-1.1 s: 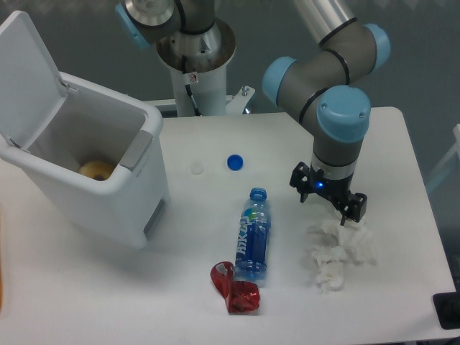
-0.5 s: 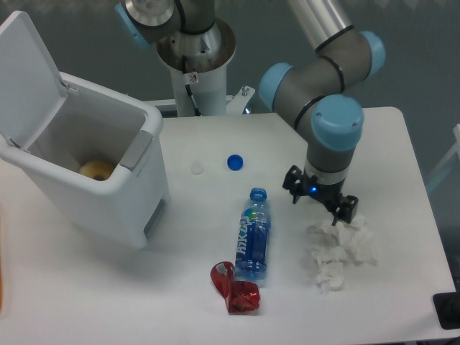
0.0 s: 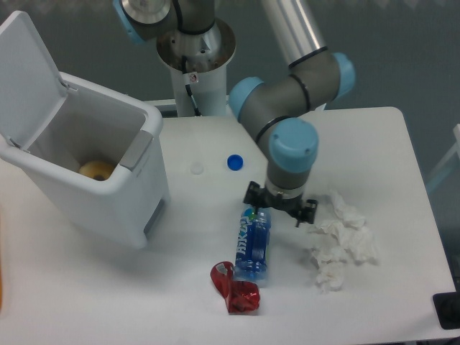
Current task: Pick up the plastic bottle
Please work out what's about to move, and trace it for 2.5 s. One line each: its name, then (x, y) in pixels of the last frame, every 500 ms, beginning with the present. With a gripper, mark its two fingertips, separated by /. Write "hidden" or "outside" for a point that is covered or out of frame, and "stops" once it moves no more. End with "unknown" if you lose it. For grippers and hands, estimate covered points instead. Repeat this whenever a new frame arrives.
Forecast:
blue plastic bottle: (254, 236) (254, 236) (255, 238) (269, 243) (303, 247) (328, 229)
gripper: (298, 223)/(260, 212) (275, 223)/(240, 212) (271, 225)/(247, 217) (275, 231)/(262, 228) (317, 233)/(303, 228) (345, 216)/(330, 210)

